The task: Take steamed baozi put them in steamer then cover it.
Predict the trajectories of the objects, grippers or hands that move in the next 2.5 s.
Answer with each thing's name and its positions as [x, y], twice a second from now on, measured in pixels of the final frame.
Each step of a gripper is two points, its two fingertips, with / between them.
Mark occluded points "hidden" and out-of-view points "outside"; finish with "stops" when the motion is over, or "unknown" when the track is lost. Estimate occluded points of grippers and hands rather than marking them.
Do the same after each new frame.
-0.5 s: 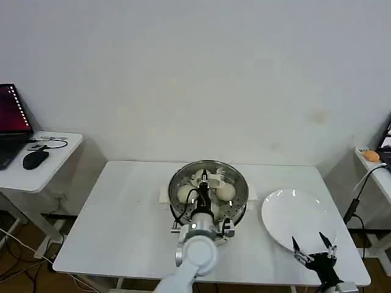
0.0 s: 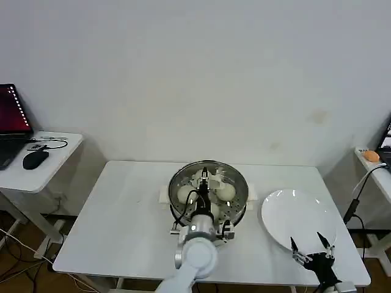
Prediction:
robot's left gripper: [209, 165]/[210, 180] [210, 168]/[212, 183] [191, 164]/[200, 180] [123, 180]/[149, 187] [93, 224]/[120, 223] [88, 246]/[116, 245]
robot's right gripper: [292, 233]/[315, 229] [292, 234]/[314, 230] [293, 234]/[315, 230] [289, 230]/[311, 226] [285, 233]/[308, 228] [279, 237]/[301, 232]

